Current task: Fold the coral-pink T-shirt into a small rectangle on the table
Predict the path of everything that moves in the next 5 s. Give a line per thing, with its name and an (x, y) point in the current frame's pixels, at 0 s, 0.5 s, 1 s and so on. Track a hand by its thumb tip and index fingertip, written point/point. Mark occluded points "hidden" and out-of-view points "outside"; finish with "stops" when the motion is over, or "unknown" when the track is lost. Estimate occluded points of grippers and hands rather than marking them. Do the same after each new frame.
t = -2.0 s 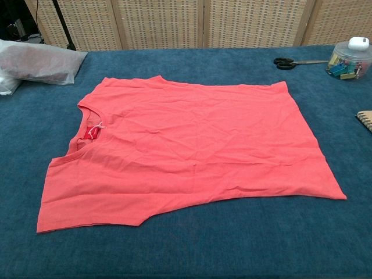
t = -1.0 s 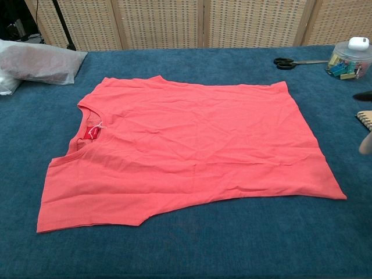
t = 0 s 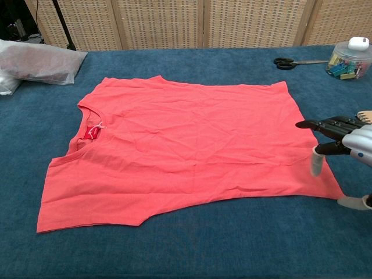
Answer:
left robot hand: outside outside outside outside outside (0, 212)/(30, 155) (12, 227)/(55, 174) (33, 225)/(74, 182) (46, 223)/(82, 189) (55, 213)/(74, 204) (54, 207)/(65, 204)
right robot hand: (338, 201)/(315, 175) (332, 199)/(311, 175) (328, 193)/(311, 177) (324, 186)/(316, 178) (321, 182)/(316, 177) stops

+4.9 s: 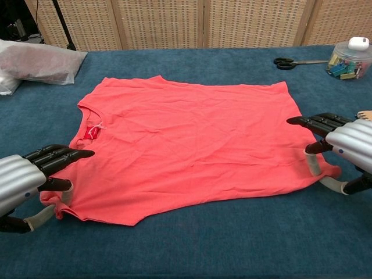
coral-pink T-shirt: (183, 147) (182, 148) (176, 171) (177, 200) (177, 202) (177, 178) (178, 162) (182, 155) (184, 152) (183, 149) (183, 147)
left robot hand: (55, 207)/(66, 205) (48, 207)/(59, 203) (18, 233)/(30, 229) (2, 269)/(5, 263) (0, 244)/(1, 238) (23, 171)/(32, 162) (57, 125)/(67, 115) (83, 111)/(89, 102) (90, 107)/(96, 98) (92, 102)/(97, 93) (90, 100)/(94, 91)
right robot hand: (320, 179)/(316, 175) (322, 180)/(318, 174) (338, 219)/(332, 214) (366, 259)/(360, 253) (371, 242)/(366, 236) (346, 178)/(341, 173) (319, 141)/(315, 135) (302, 131)/(300, 125) (307, 130)/(302, 118) (329, 137)/(304, 90) (366, 121)/(338, 58)

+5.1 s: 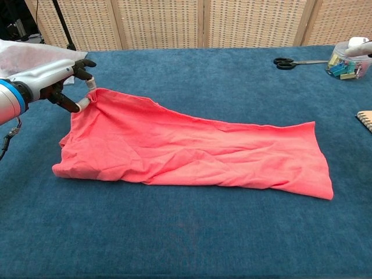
coral-pink T-shirt: (183, 147) (184, 150) (185, 151) (185, 151) (185, 151) (185, 151) (185, 151) (186, 151) (187, 151) (172, 151) (106, 147)
left robot hand: (90, 99)/(93, 91) (87, 110)/(93, 80) (74, 115)/(87, 75) (50, 135)/(76, 95) (45, 144)/(71, 115) (54, 147)/(78, 125) (63, 149)/(83, 130) (66, 145)/(81, 135) (62, 135)/(74, 128) (43, 127)/(55, 122) (3, 117)/(4, 111)

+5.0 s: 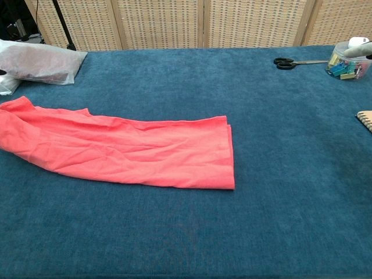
coral-pink T-shirt: (102, 147) (49, 144) (61, 141) (74, 139) (96, 146) (103, 146) (106, 147) stops
left robot hand: (0, 116)/(0, 110) outside outside (37, 90)/(57, 87) (104, 110)/(121, 111) (133, 121)/(148, 120) (151, 136)/(169, 119) (140, 142)/(170, 84) (121, 148)/(152, 90) (115, 177)/(149, 123) (123, 191)/(160, 132)
right robot hand: (371, 117)/(344, 54) (371, 118)/(342, 55) (371, 116)/(344, 52) (371, 113)/(346, 49) (371, 110)/(349, 45) (371, 109)/(350, 44) (371, 110)/(350, 44) (371, 113)/(347, 48) (371, 117)/(344, 53) stops

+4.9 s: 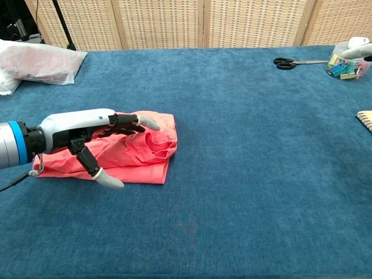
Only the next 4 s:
left robot hand: (123, 186)/(159, 129) (120, 209)/(164, 144) (115, 239)/(172, 166) (110, 253)/(176, 171) (62, 233)/(127, 157) (27, 228)/(92, 156) (20, 236)/(82, 166) (11, 195)/(63, 118) (0, 110)/(9, 38)
right robot hand: (371, 118)/(342, 55) (371, 118)/(342, 55) (371, 117)/(342, 55) (371, 117)/(343, 54) (371, 117)/(343, 54) (371, 117)/(343, 53) (371, 116)/(344, 53) (371, 113)/(345, 48) (371, 100)/(350, 35)

